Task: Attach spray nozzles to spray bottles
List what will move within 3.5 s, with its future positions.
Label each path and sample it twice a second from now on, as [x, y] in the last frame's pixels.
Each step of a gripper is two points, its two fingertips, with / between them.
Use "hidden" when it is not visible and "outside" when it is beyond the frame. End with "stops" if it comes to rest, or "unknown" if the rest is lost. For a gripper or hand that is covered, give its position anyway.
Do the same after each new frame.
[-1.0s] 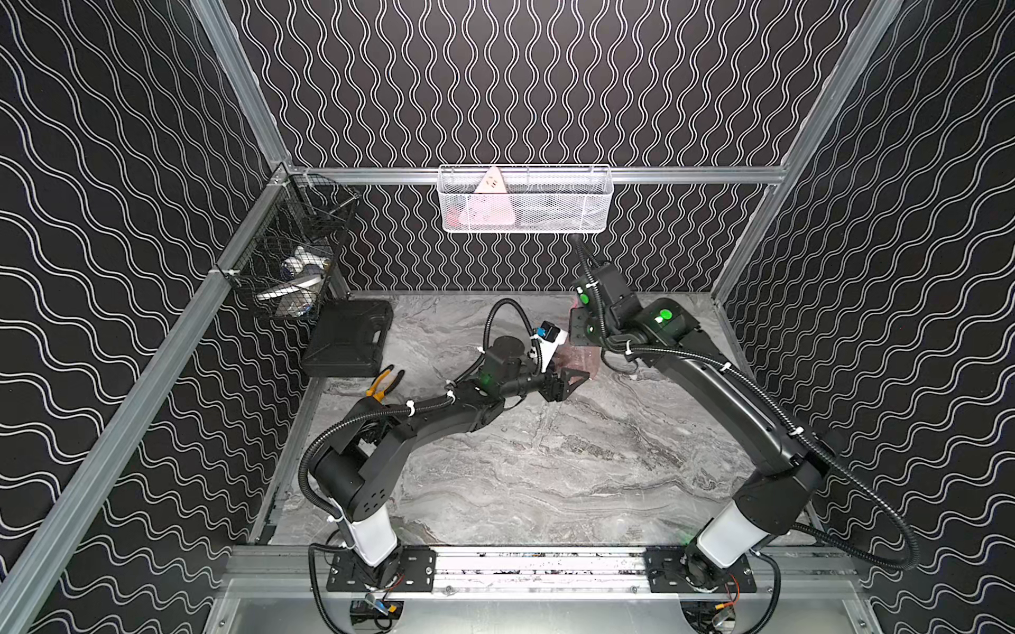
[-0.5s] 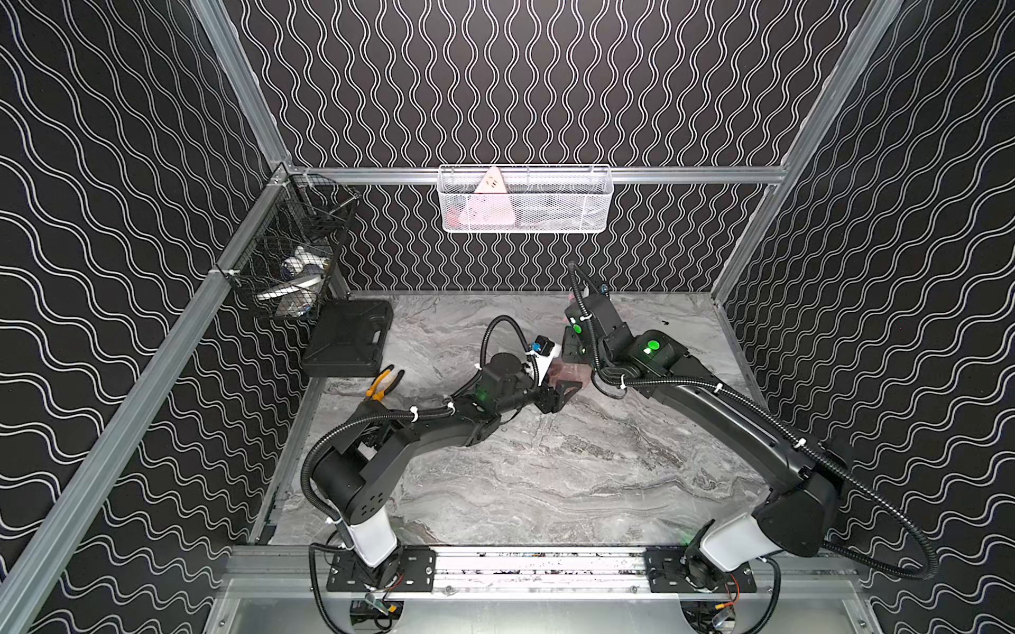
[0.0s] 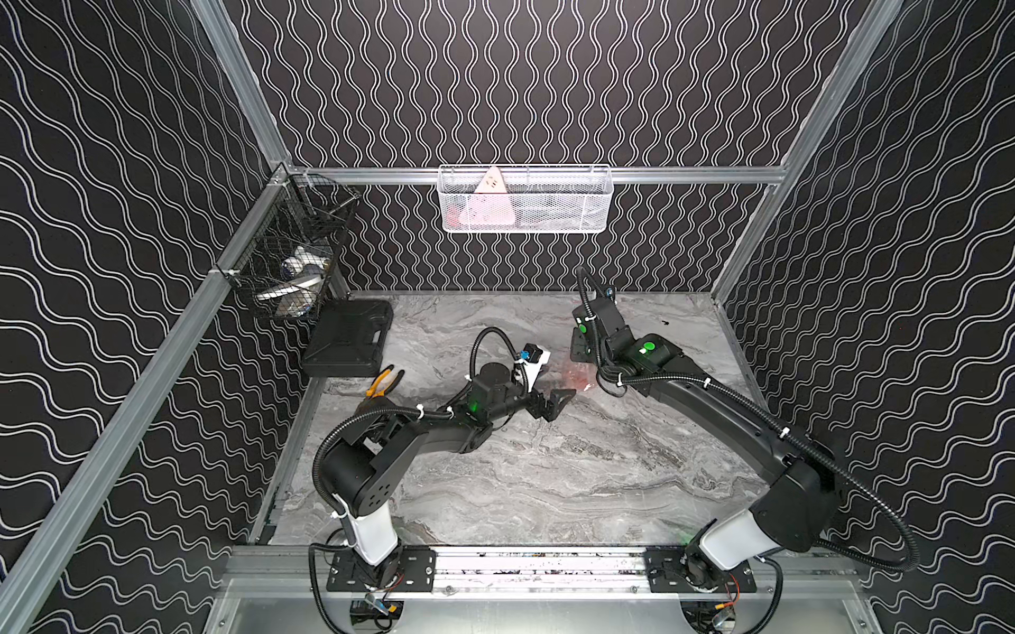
robot's left gripper: [549, 369]/[575, 392] [505, 381]/[539, 395] [499, 384]/[534, 396] [494, 377]/[531, 387] [481, 361]/[521, 369] [412, 370]/[451, 378] [393, 386]/[432, 386] [399, 383]/[439, 384]
robot's right gripper: [584, 335]/[594, 336] [585, 340]/[594, 341] [584, 346]/[593, 348] [578, 339]/[604, 343] [594, 308]/[640, 316] [671, 361]/[713, 372] [663, 384]/[702, 397] [659, 378]/[697, 389]

